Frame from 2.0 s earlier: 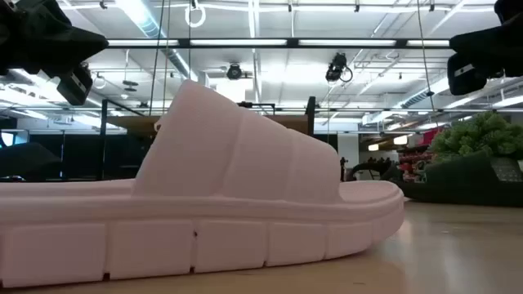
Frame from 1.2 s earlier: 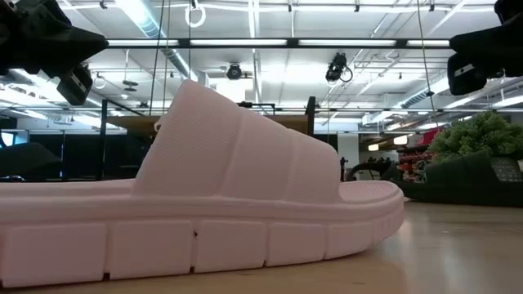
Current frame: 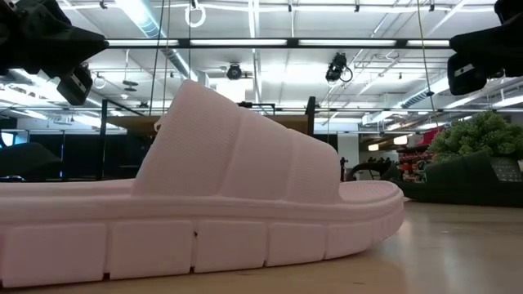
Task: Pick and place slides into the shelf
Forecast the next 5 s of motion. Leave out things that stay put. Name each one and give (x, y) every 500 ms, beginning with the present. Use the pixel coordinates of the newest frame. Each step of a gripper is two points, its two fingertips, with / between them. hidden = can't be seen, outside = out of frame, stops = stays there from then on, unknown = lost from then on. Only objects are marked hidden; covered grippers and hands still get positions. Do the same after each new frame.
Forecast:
black slide sandal: (471, 184) (471, 184) (471, 184) (471, 184) (471, 184) (471, 184) (471, 184) (477, 184) (490, 184) stops
robot's left gripper: (106, 44)/(104, 40) (107, 45)/(103, 39) (106, 44)/(104, 40) (108, 20)/(106, 17) (121, 28)/(120, 26) (136, 38)/(135, 36) (142, 55)/(141, 53) (144, 65)/(144, 63) stops
robot's right gripper: (454, 41)/(453, 42) (454, 41)/(453, 42) (454, 41)/(453, 42) (454, 41)/(452, 42) (451, 16)/(449, 16) (427, 29)/(416, 34) (453, 138)/(430, 134) (490, 162)/(475, 157) (499, 160)/(483, 152) (501, 162)/(484, 153) (513, 163)/(494, 154)

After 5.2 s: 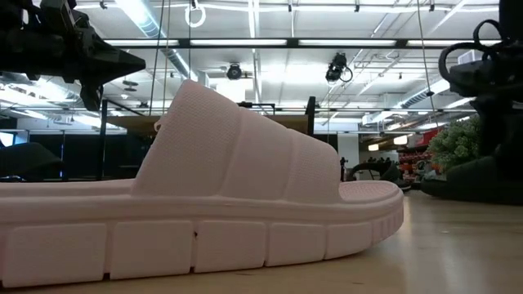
black slide sandal: (489, 184) (479, 180) (420, 113) (321, 40) (283, 73) (284, 94) (282, 104) (279, 107) stops
robot's left gripper: (144, 65)/(144, 63) (144, 65)/(144, 63) (144, 65)/(144, 63) (144, 45)/(144, 45) (146, 18)/(145, 17) (147, 25)/(146, 22) (146, 22)/(146, 20) (145, 15)/(145, 13) outside (205, 50)/(206, 46) (203, 138)/(208, 141)
robot's right gripper: (496, 164)/(480, 153) (470, 172)/(463, 165) (398, 113)/(397, 113) (302, 6)/(303, 6) (283, 69)/(283, 69) (284, 93)/(284, 92) (287, 102)/(292, 97) (283, 95)/(287, 90) outside/(294, 6) outside outside/(340, 8)

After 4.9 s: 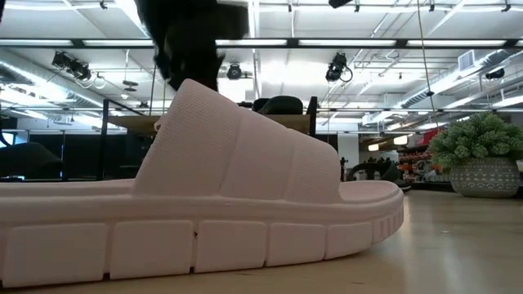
black slide sandal: (278, 107) (278, 107) (278, 107) (278, 107) (278, 107) (278, 107) (278, 107) (279, 107) (282, 107) (288, 107) (291, 107)
black slide sandal: hidden hidden hidden hidden hidden hidden (222, 30) (223, 61) (229, 94) (243, 106) (248, 107)
robot's left gripper: (213, 124)/(219, 125) (198, 140)/(203, 144) (193, 141)/(199, 145) (194, 141)/(200, 145) (193, 157)/(195, 163) (193, 94)/(193, 94) (224, 9)/(224, 9) (223, 45)/(223, 45) (224, 92)/(224, 92) (245, 92)/(245, 93) (247, 92)/(247, 96)
robot's right gripper: outside/(335, 3) (348, 3)/(341, 10) (344, 7)/(338, 14) (344, 7)/(338, 14) (344, 7)/(338, 14) (344, 7)/(338, 14) (346, 9)/(340, 16) (348, 12)/(342, 19) stops

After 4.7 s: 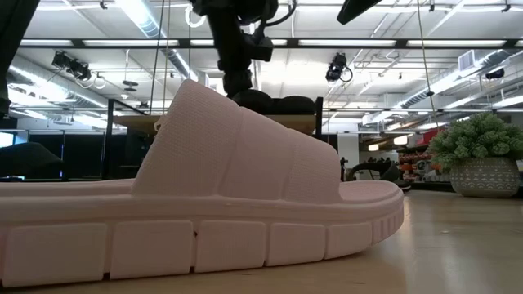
black slide sandal: (291, 107) (291, 107) (291, 107) (291, 107) (291, 107) (291, 107) (299, 106) (311, 105) stops
black slide sandal: (249, 105) (247, 108) (247, 108) (246, 108) (246, 108) (245, 108) (252, 107) (263, 105) stops
wooden shelf with black metal frame: (214, 139) (214, 139) (214, 139) (214, 139) (214, 139) (215, 139) (222, 138) (231, 138) stops
robot's left gripper: (243, 93)/(244, 94) (248, 87)/(248, 93) (206, 52)/(206, 52) (210, 97)/(210, 97) (208, 115)/(208, 115) (220, 112)/(220, 112) (233, 113)/(233, 113) (237, 102)/(237, 101) (241, 48)/(241, 48) (257, 4)/(257, 4) outside
robot's right gripper: (349, 13)/(343, 19) (349, 13)/(343, 19) (350, 14)/(344, 21) (347, 15)/(342, 21) (346, 14)/(341, 21) (345, 13)/(340, 20) (342, 14)/(338, 19) (352, 19)/(349, 26) outside outside outside

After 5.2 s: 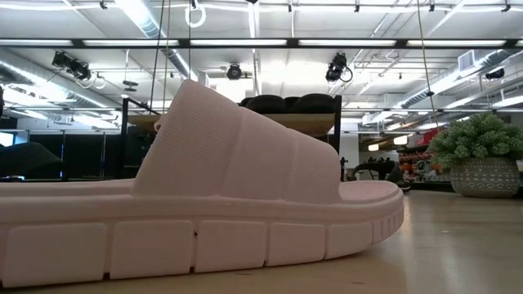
black slide sandal: (311, 105) (311, 105) (311, 105) (311, 105) (311, 105) (311, 105) (312, 105) (327, 103) (334, 103) stops
black slide sandal: (263, 105) (263, 105) (263, 105) (263, 105) (263, 105) (263, 105) (264, 105) (280, 106) (288, 105) stops
pink slide sandal: hidden hidden hidden hidden hidden (215, 62) (221, 90) (240, 102) (246, 105) stops
wooden shelf with black metal frame: (231, 138) (231, 138) (231, 138) (231, 138) (231, 138) (231, 138) (234, 138) (248, 138) (256, 138) stops
robot's left gripper: outside (256, 0)/outside (236, 12)/(236, 12) outside outside outside outside outside outside outside outside
robot's right gripper: outside outside outside outside (233, 13)/(233, 12) (220, 41)/(220, 41) (221, 81)/(222, 81) (250, 96)/(251, 95) (251, 102)/(252, 100) (250, 88)/(254, 82) (280, 36)/(285, 40)

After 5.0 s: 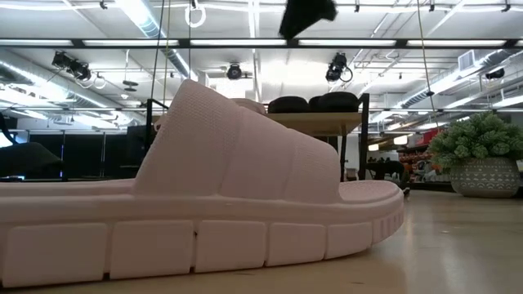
pink slide sandal: (186, 200) (186, 200) (186, 200) (178, 160) (168, 113) (161, 69) (185, 61) (209, 54) (212, 63) (188, 79) (181, 94)
robot's left gripper: outside (168, 44)/(159, 45) (183, 63)/(126, 70) (214, 89)/(173, 105) (237, 123)/(225, 132) (216, 38)/(216, 38) outside (219, 31)/(220, 31) (206, 55)/(206, 56) (190, 67)/(190, 68) (186, 88)/(186, 88)
robot's right gripper: (280, 36)/(285, 40) (380, 17)/(375, 27) (430, 5)/(419, 19) (421, 4)/(413, 18) (420, 1)/(411, 16) (420, 1)/(411, 15) (405, 1)/(399, 14) outside/(395, 8) outside/(391, 10) stops

